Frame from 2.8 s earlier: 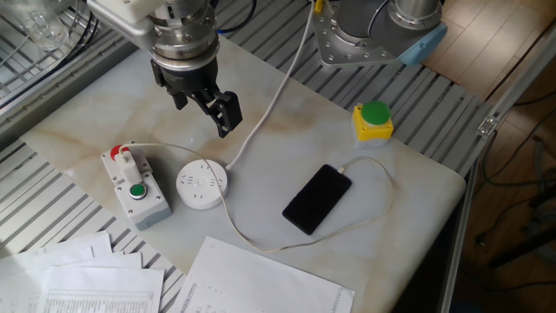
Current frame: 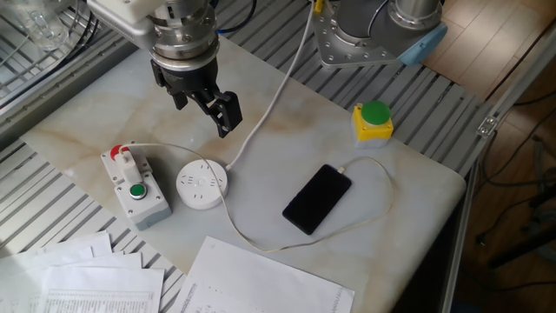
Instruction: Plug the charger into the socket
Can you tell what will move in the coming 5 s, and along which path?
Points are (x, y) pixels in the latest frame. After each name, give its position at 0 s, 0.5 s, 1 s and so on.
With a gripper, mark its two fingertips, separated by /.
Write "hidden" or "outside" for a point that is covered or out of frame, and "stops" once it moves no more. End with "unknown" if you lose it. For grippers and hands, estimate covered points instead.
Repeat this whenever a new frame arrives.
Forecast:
gripper: (223, 130)/(185, 105) (223, 130)/(185, 105) (223, 130)/(185, 105) (186, 114)/(185, 113) (157, 98)/(157, 98) (129, 102)/(128, 102) (117, 118)/(116, 118) (129, 127)/(129, 127) (149, 130)/(148, 130) (154, 129)/(153, 129) (144, 117)/(111, 131)

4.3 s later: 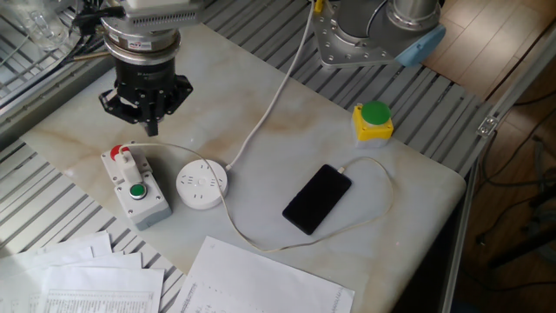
gripper: (153, 129)/(152, 129) (151, 125)/(139, 129) (132, 117)/(99, 132) (124, 119)/(88, 138) (125, 130)/(90, 149) (132, 139)/(96, 157) (142, 142)/(105, 161) (146, 149)/(109, 166) (146, 157)/(112, 172) (141, 165)/(117, 175) (124, 170)/(123, 170)

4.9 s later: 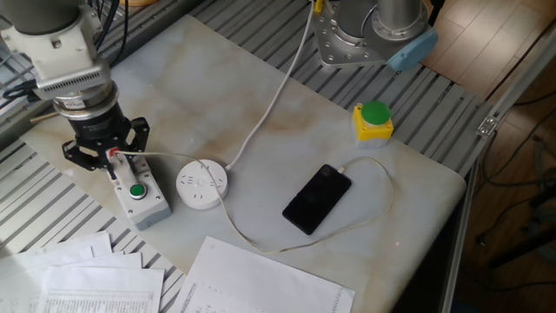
white charger plug: (124, 172) (110, 154) (126, 150) (141, 161) (160, 175) (176, 186) (181, 188) (186, 190) stops
gripper: (126, 171)/(126, 172) (115, 157)/(114, 157) (126, 147)/(126, 147) (155, 158)/(154, 158) (171, 178)/(170, 178) (180, 184)/(180, 184) (189, 186)/(188, 186) (194, 189)/(193, 188) stops

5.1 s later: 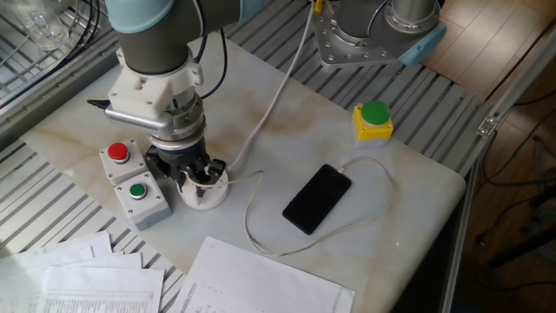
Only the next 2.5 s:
round white power socket: (203, 183) (204, 184) (202, 182) (192, 174) stops
gripper: (194, 192)/(194, 191) (195, 194)/(194, 194) (194, 195)/(192, 195) (200, 183)/(169, 179) (204, 172)/(169, 168) (176, 136)/(175, 136)

